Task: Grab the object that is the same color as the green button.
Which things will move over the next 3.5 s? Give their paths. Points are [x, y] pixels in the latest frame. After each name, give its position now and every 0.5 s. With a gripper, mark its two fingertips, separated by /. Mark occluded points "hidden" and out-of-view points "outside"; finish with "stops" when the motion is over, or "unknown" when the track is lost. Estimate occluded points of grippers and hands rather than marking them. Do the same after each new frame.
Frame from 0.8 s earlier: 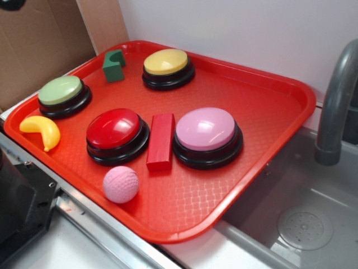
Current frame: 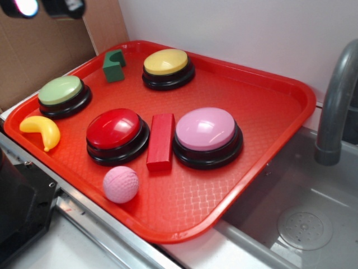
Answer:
green arch block: [114, 65] [114, 65] [114, 65] [114, 65] [114, 65] [113, 65] [118, 65] [123, 56]
robot's right gripper: [36, 19]/[75, 18] [80, 29]/[122, 22] [95, 38]/[132, 30] [95, 52]/[129, 46] [95, 63]/[127, 55] [104, 69]/[124, 64] [112, 73]/[128, 69] [117, 51]/[133, 48]

